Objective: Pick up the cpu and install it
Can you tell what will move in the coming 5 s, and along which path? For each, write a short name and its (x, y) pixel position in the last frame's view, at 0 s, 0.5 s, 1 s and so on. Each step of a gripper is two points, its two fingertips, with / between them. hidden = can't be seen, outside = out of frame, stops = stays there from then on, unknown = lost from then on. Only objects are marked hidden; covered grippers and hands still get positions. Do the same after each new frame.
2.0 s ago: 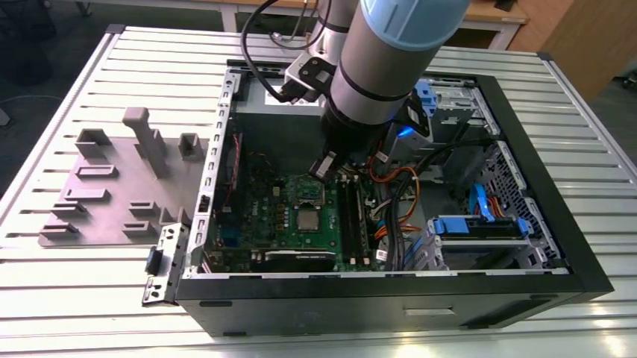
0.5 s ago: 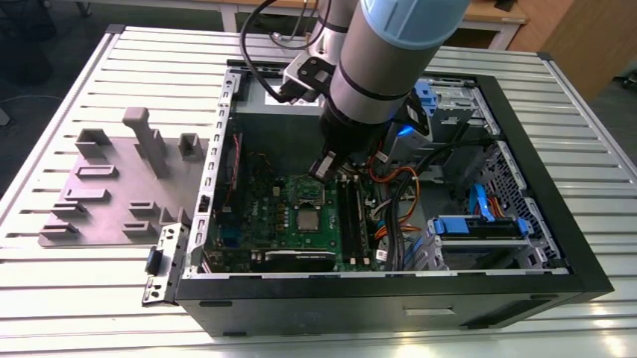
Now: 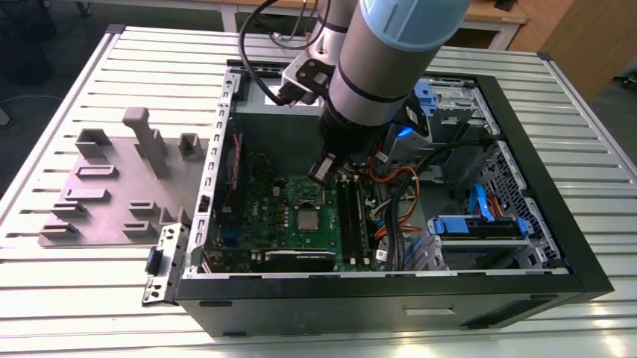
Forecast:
metal CPU socket load plate: (309, 192) (309, 192) (309, 193) (309, 194) (309, 195) (309, 195) (309, 195) (308, 203) (308, 211) (308, 219) (308, 221)

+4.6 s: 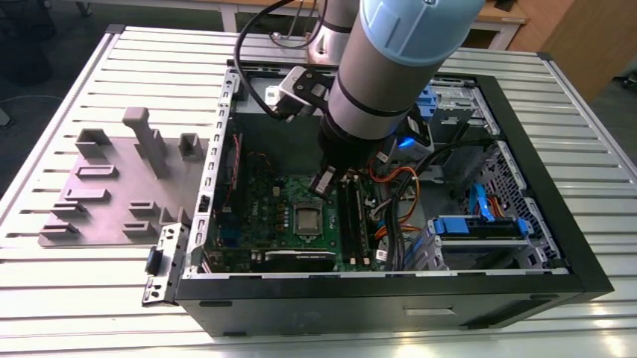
gripper: (329, 186)/(329, 187) (329, 186)/(329, 187) (329, 186)/(329, 187) (329, 188)/(329, 188) (328, 194)/(328, 195) (325, 198)/(325, 198) (321, 199)/(321, 199) stops

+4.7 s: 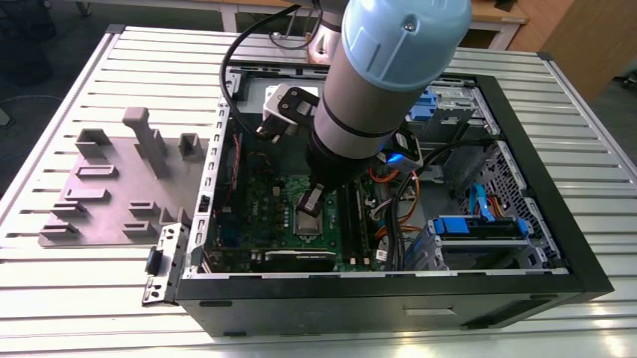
gripper: (319, 200)/(319, 200) (319, 199)/(319, 200) (319, 197)/(319, 197) (320, 197)/(320, 197) (320, 196)/(320, 196) (320, 196)/(320, 196) (323, 196)/(322, 196) (331, 194)/(331, 194) (335, 186)/(335, 186) (336, 183)/(336, 183) (336, 177)/(336, 177)

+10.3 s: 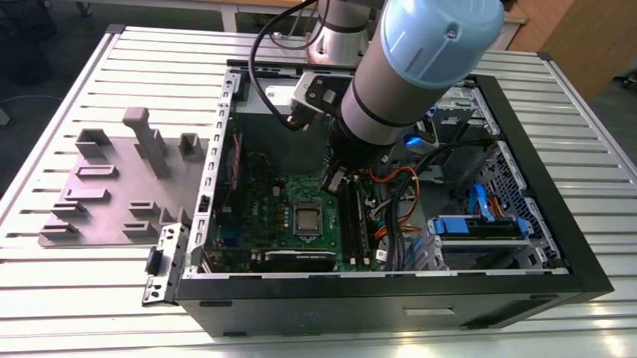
gripper: (335, 178)/(335, 178) (336, 178)/(336, 179) (336, 180)/(336, 180) (335, 181)/(334, 182) (335, 185)/(334, 185) (335, 187)/(335, 187) (335, 188)/(335, 188) (335, 191)/(335, 191) (333, 192)/(333, 192) stops

